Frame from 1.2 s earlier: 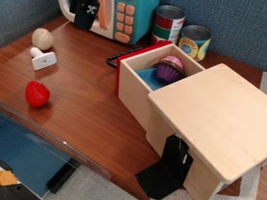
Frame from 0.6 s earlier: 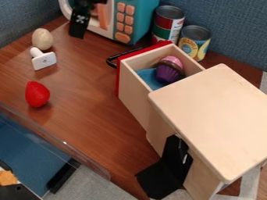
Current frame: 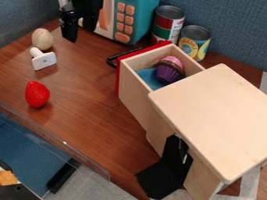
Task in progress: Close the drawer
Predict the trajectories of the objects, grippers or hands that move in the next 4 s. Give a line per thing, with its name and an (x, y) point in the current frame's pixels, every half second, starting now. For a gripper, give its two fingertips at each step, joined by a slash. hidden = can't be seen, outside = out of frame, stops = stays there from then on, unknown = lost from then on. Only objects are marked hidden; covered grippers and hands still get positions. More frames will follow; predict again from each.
wooden drawer with red front: (156, 79) (156, 79) (156, 79) (157, 80) (161, 85) (165, 90) (170, 96) (178, 104) (185, 112)
pink and purple toy cupcake: (170, 70) (170, 70) (170, 70) (171, 71) (175, 76) (179, 80) (181, 83) hidden hidden
blue cloth: (154, 79) (154, 79) (154, 79) (154, 80) (158, 85) (162, 90) (165, 93) hidden hidden
black robot gripper: (72, 42)/(90, 31) (85, 51)/(103, 40) (97, 54)/(116, 43) (105, 57)/(124, 46) (100, 69)/(120, 58) (95, 80)/(116, 70) (95, 90)/(117, 79) (102, 95)/(125, 85) (109, 101)/(132, 90)

